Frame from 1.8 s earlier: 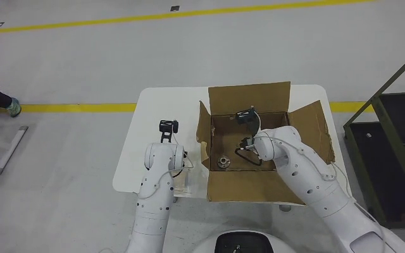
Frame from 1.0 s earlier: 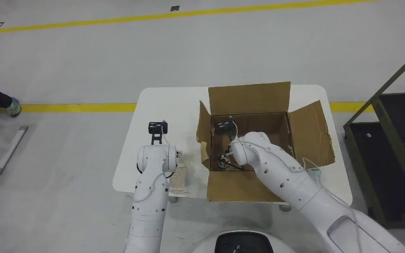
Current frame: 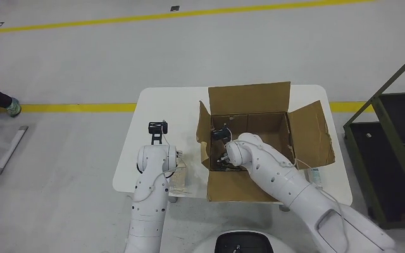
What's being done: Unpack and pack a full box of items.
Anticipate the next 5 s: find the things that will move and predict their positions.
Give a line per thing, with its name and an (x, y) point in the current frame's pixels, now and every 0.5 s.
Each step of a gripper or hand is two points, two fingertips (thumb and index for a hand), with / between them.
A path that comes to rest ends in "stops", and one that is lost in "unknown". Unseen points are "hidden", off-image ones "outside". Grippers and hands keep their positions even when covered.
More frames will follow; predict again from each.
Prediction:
round metal flange: (223, 163) (223, 163) (222, 163) hidden hidden hidden hidden hidden hidden hidden (260, 131)
robot's right gripper: (216, 162)/(240, 154) (216, 162)/(238, 154) (217, 163)/(237, 156) (220, 163)/(238, 156) (232, 159)/(241, 156) (233, 154)/(248, 151) (231, 156)/(247, 152) (231, 158)/(245, 153) (235, 156)/(240, 154) (230, 149)/(235, 148) (251, 134)/(257, 132)

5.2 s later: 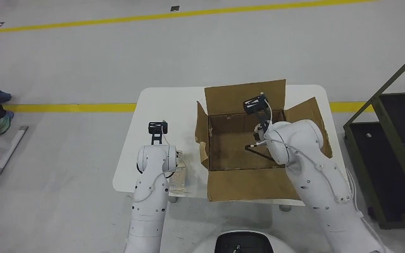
round metal flange: (260, 131) (274, 125) (288, 119) (313, 113) (346, 142) (343, 166) (334, 174) (331, 177) stops
robot's right gripper: (259, 132)/(265, 129) (258, 132)/(264, 130) (286, 114)/(292, 115) (305, 111)/(311, 113) (354, 136)/(361, 139) (345, 167)/(352, 170) (332, 171)/(339, 173) (329, 175)/(336, 177) (323, 175)/(341, 180) (359, 135)/(359, 135) (360, 123)/(361, 123)

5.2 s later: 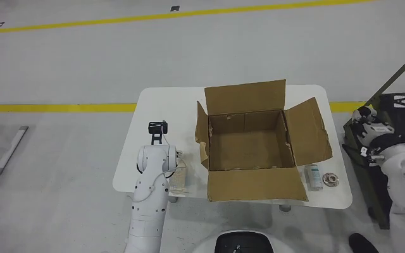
robot's left gripper: (146, 154)/(180, 154) (146, 154)/(180, 154) (146, 154)/(180, 154) (146, 154)/(180, 154) (146, 154)/(180, 154) (146, 154)/(180, 154) (146, 154)/(180, 154) (146, 157)/(181, 162) (152, 164)/(186, 173) (157, 169)/(189, 177) (160, 173)/(189, 179)
robot's right gripper: (353, 111)/(354, 111) (352, 96)/(352, 96) (358, 98)/(359, 98) (366, 96)/(367, 96) (366, 96)/(367, 96) (366, 99)/(367, 99) (359, 101)/(359, 101) (347, 99)/(348, 99) (343, 97)/(343, 97) stops

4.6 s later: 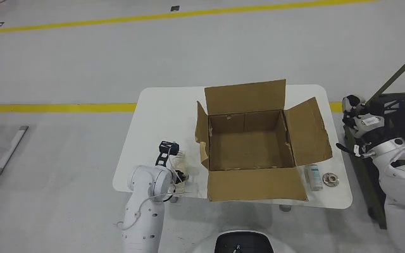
clear plastic water bottle: (178, 173) (178, 173) (172, 164) (156, 139) (158, 131) (127, 128) (154, 118) (185, 114) (215, 109) (236, 111) (243, 122)
robot's left gripper: (158, 170)/(190, 178) (162, 174)/(188, 179) (167, 171)/(181, 174) (148, 143)/(164, 144) (151, 136)/(169, 138) (119, 136)/(137, 134) (148, 125)/(164, 126) (162, 119)/(179, 122) (184, 109)/(201, 115) (233, 124)/(249, 132) (234, 136)/(249, 142)

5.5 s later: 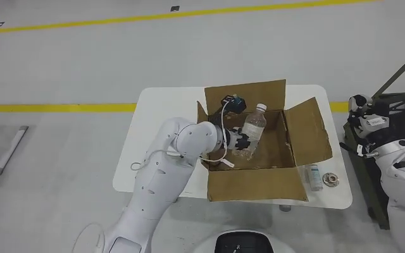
clear plastic water bottle: (251, 132) (242, 142) (241, 147) (239, 147) (237, 147) (232, 149) (228, 151) (225, 153) (225, 157) (236, 157) (245, 156)
robot's left gripper: (242, 137)/(257, 144) (233, 146)/(249, 150) (232, 151)/(248, 154) (232, 154)/(248, 156) (229, 151)/(246, 152) (224, 154)/(240, 154) (219, 155)/(234, 155) (212, 156)/(240, 156) (217, 143)/(253, 144) (207, 129)/(244, 132) (200, 127)/(238, 130)
robot's right gripper: (349, 97)/(350, 97) (349, 97)/(350, 97) (349, 97)/(350, 97) (353, 96)/(353, 96) (316, 123)/(338, 120) (303, 132)/(325, 130) (310, 132)/(310, 132) (309, 134)/(309, 134) (311, 128)/(316, 128) (328, 107)/(366, 103) (346, 96)/(382, 90)

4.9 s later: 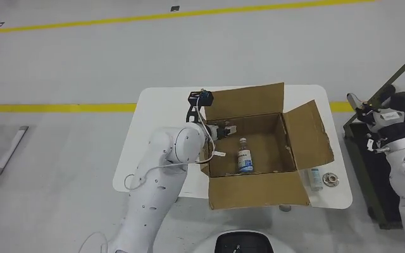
open cardboard box: (252, 146) (252, 146) (252, 146) (245, 144) (236, 140) (234, 139) stops
clear plastic water bottle: (245, 156) (244, 156) (245, 156) (245, 155) (222, 153) (217, 152) (215, 152) stops
robot's left gripper: (200, 127)/(238, 130) (197, 119)/(237, 128) (184, 135)/(218, 140) (196, 135)/(197, 135) (187, 128)/(190, 128) (166, 130)/(201, 127) (162, 133)/(198, 129) (151, 139)/(186, 132) (152, 131)/(188, 125) (147, 123)/(187, 118) (149, 104)/(191, 106)
robot's right gripper: (345, 96)/(388, 88) (353, 98)/(353, 98) (350, 101)/(351, 100) (350, 101)/(351, 101) (350, 103)/(350, 103) (320, 111)/(330, 110) (297, 124)/(298, 124) (296, 127)/(296, 127) (296, 122)/(309, 119) (307, 118)/(342, 110) (313, 117)/(330, 112)

